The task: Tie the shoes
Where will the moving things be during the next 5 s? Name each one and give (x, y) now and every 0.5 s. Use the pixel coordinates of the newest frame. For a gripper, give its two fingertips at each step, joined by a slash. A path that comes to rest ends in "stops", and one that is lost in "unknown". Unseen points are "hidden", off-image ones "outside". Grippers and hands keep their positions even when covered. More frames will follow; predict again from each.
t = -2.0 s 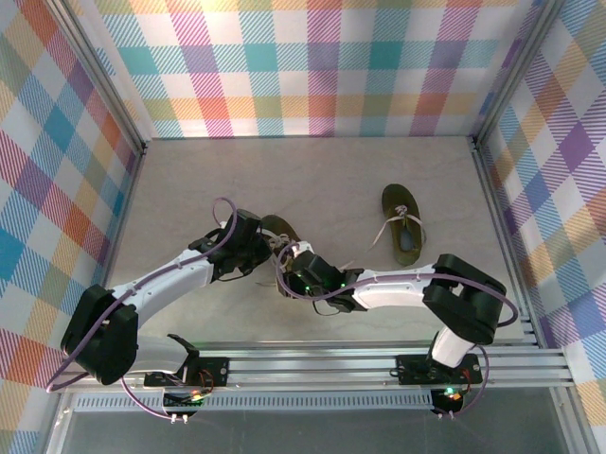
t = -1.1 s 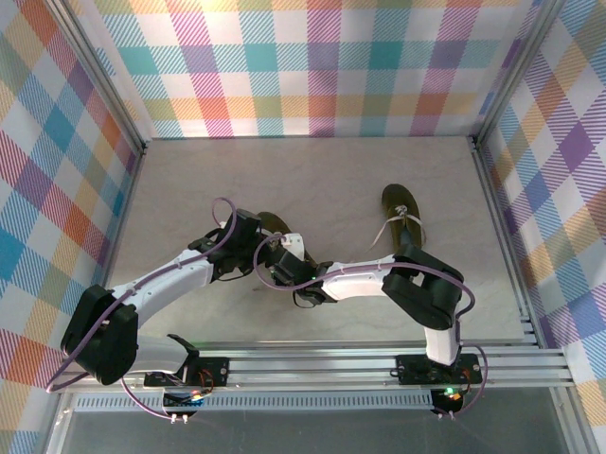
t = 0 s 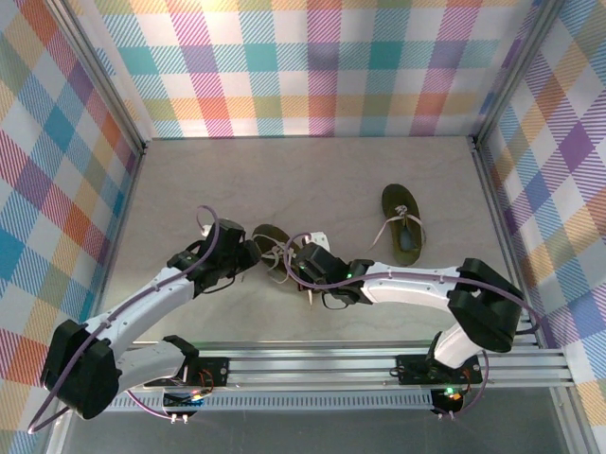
olive green shoe: (288, 258) (288, 258) (288, 258) (288, 258) (290, 258) (301, 254) (306, 253) stops
white shoelace: (279, 258) (280, 258) (282, 258) (285, 256) (296, 253) (302, 253) (306, 245) (309, 237) (309, 237) (307, 239) (306, 241)
robot's left gripper: (241, 258)/(254, 252) (230, 276)/(247, 271) (243, 267)/(251, 266) (217, 246)/(217, 246) (206, 261)/(206, 261) (264, 259)/(264, 259) (271, 233)/(271, 233) (195, 216)/(196, 216) (173, 222)/(173, 222) (159, 235)/(159, 235) (157, 241)/(158, 241)
robot's right gripper: (305, 267)/(305, 267) (311, 264)/(311, 264) (311, 262)/(311, 262) (345, 249)/(345, 249) (394, 236)/(394, 236) (339, 260)/(339, 260) (357, 252)/(357, 252) (442, 222)/(442, 222) (444, 231)/(444, 231) (442, 242)/(442, 242) (440, 246)/(440, 246)

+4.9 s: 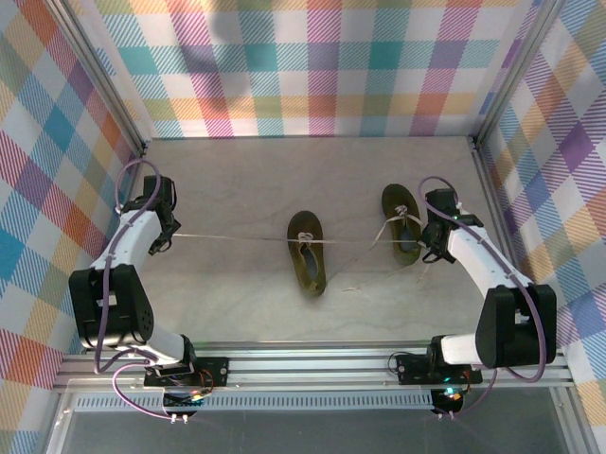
robot's left gripper: (153, 240)/(153, 240) (158, 269)/(161, 266) (200, 256)/(225, 246) (232, 248)/(261, 252) (252, 249)/(277, 260) (263, 239)/(284, 251) (266, 242)/(277, 251) (272, 246)/(273, 246) (288, 228)/(288, 228) (293, 227)/(293, 227) (299, 231)/(299, 231)
robot's right gripper: (441, 246)/(441, 247) (432, 259)/(432, 259) (425, 265)/(425, 265) (420, 263)/(420, 263) (416, 263)/(416, 263) (415, 263)/(415, 263) (414, 264)/(414, 264) (415, 259)/(415, 259) (379, 245)/(379, 245) (350, 235)/(350, 235) (349, 205)/(349, 205)

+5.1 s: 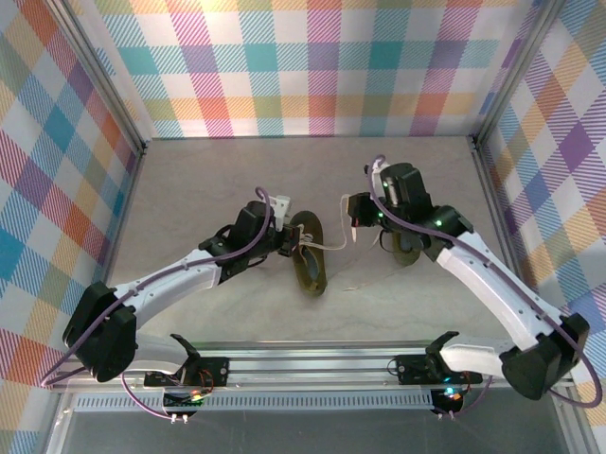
robot's left gripper: (299, 231)/(299, 231) (295, 224)/(295, 224) (310, 219)/(310, 219) (304, 223)/(304, 223) (289, 226)/(289, 226) (287, 223)/(287, 223) (286, 225)/(286, 225) (286, 225)/(286, 225) (288, 227)/(288, 227) (287, 227)/(291, 225) (269, 221)/(292, 224)
robot's right gripper: (350, 203)/(350, 203) (342, 187)/(342, 187) (353, 187)/(353, 187) (347, 197)/(347, 197) (337, 216)/(354, 214) (302, 260)/(318, 251) (288, 247)/(302, 242) (342, 235)/(355, 237) (294, 252)/(311, 243) (294, 237)/(295, 237) (323, 228)/(323, 228)

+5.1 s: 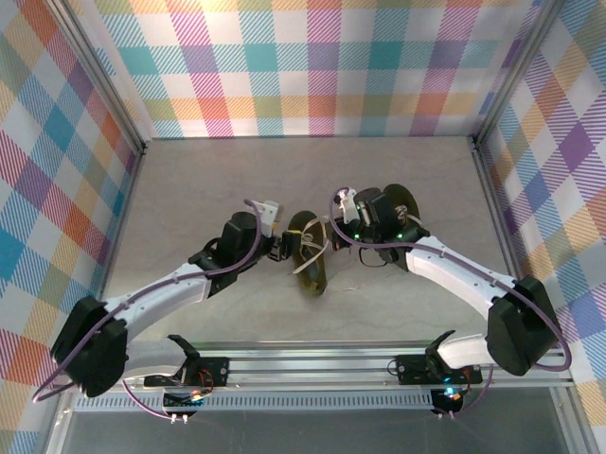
white shoelace: (313, 241) (315, 240) (317, 240) (323, 239) (326, 242) (326, 242) (330, 241) (336, 237) (334, 237) (327, 242) (320, 247)
robot's left gripper: (277, 225)/(298, 233) (295, 222)/(311, 233) (305, 222)/(306, 222) (304, 225)/(305, 225) (310, 234)/(310, 234) (310, 235)/(310, 235) (310, 234)/(310, 234) (309, 233)/(309, 233) (310, 235)/(310, 235) (308, 237)/(308, 237) (303, 225)/(303, 225)
robot's right gripper: (325, 228)/(325, 228) (324, 230)/(324, 229) (334, 231)/(335, 231) (370, 254)/(378, 252) (353, 238)/(366, 238) (350, 236)/(353, 237) (374, 199)/(374, 199) (394, 169)/(394, 169) (394, 164)/(394, 164) (376, 141)/(377, 141) (340, 184)/(340, 184)

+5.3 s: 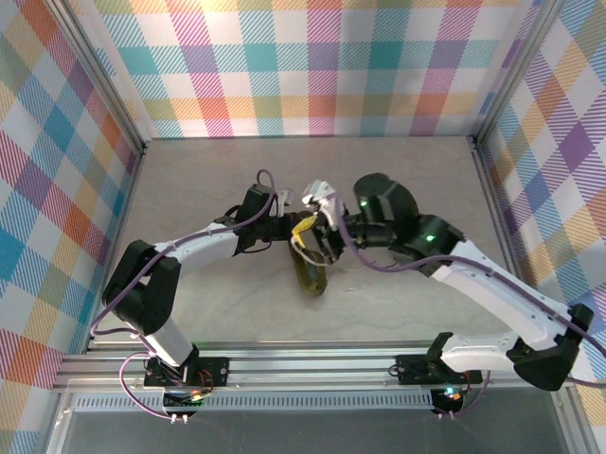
white shoelace: (315, 250) (315, 252) (314, 253) (310, 250) (306, 247) (305, 246) (306, 247) (306, 249) (305, 251) stops
robot's left gripper: (302, 226)/(302, 226) (304, 228)/(305, 228) (307, 226)/(307, 226) (307, 226)/(307, 226) (307, 225)/(307, 225) (307, 225)/(307, 225) (306, 225)/(306, 225) (299, 230)/(299, 230) (309, 249)/(309, 249) (312, 261)/(312, 261) (311, 270)/(311, 270)
robot's right gripper: (295, 232)/(295, 232) (243, 281)/(243, 281) (234, 288)/(234, 288) (221, 245)/(221, 245) (235, 213)/(235, 213) (234, 233)/(235, 216) (232, 273)/(235, 253) (316, 247)/(336, 233) (310, 188)/(328, 186) (258, 214)/(271, 209) (250, 238)/(261, 228)

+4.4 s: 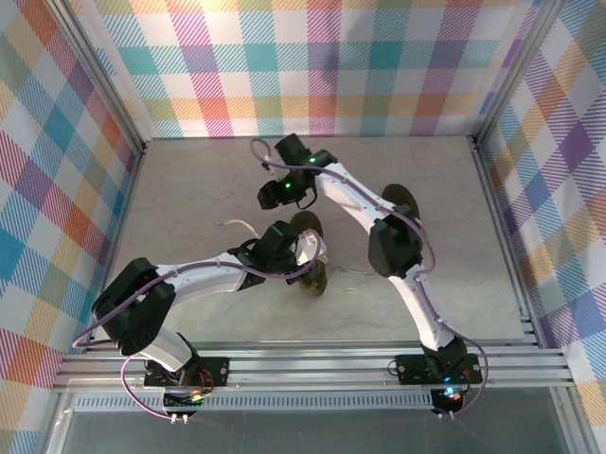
white shoelace: (302, 251) (302, 252) (302, 252) (302, 252) (304, 249) (308, 247) (311, 244) stops
robot's left gripper: (312, 260)/(312, 260) (311, 270)/(311, 270) (311, 270)/(311, 270) (310, 268)/(310, 268) (305, 240)/(305, 240) (304, 229)/(304, 229) (299, 229)/(299, 229) (292, 229)/(292, 230) stops
robot's right gripper: (263, 205)/(277, 200) (249, 237)/(260, 227) (255, 241)/(265, 229) (257, 237)/(257, 237) (251, 195)/(251, 195) (259, 194)/(259, 194) (293, 180)/(293, 180) (327, 201)/(327, 201) (342, 228)/(356, 226) (346, 238)/(363, 221) (345, 248)/(359, 231)

